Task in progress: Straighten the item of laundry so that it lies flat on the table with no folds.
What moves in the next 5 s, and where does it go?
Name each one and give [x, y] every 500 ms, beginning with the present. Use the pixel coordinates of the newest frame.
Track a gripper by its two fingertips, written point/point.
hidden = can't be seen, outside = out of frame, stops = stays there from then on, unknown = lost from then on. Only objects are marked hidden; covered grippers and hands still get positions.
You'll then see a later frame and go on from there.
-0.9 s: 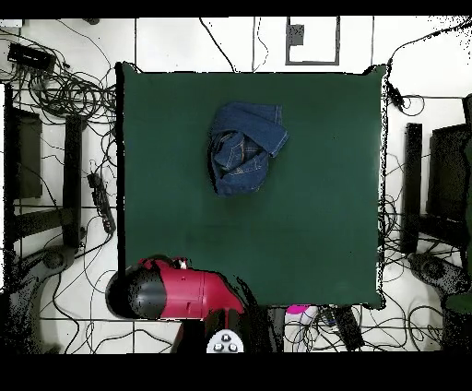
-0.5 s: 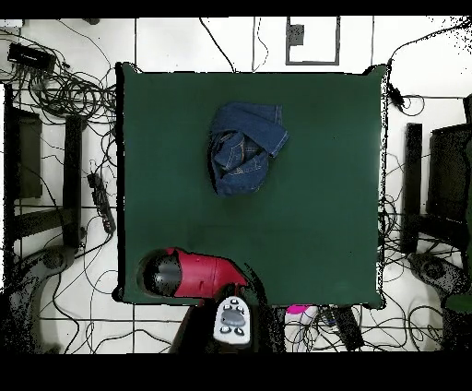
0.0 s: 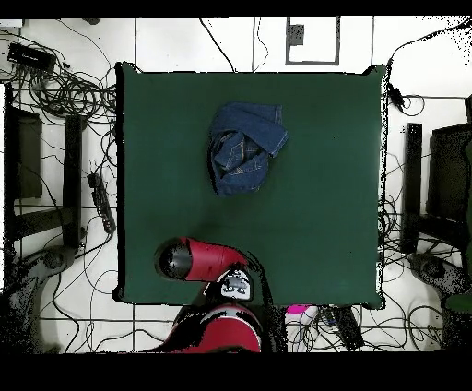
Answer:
robot gripper: [190, 249]/[201, 246] [195, 238]/[206, 235] [201, 214]/[211, 211] [201, 204]/[211, 201] [200, 201]/[211, 198] [203, 195]/[215, 192] [211, 188]/[223, 185] [222, 184]/[234, 181] [229, 182]/[241, 179] [232, 184]/[243, 181] [239, 188]/[249, 185]

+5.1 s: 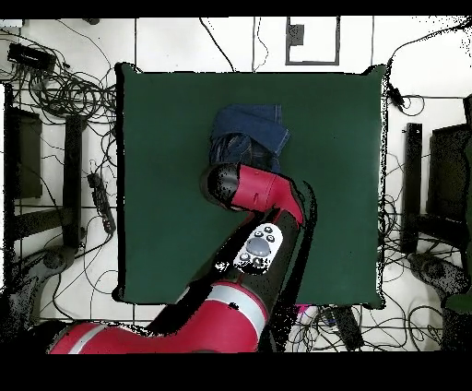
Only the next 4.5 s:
robot gripper: [241, 189]/[251, 186] [244, 188]/[254, 185] [245, 187]/[255, 184] [245, 185]/[255, 182] [253, 180]/[263, 177] [258, 177]/[268, 174] [252, 183]/[263, 180] [247, 184]/[258, 183] [246, 186]/[256, 186] [235, 196]/[246, 196]

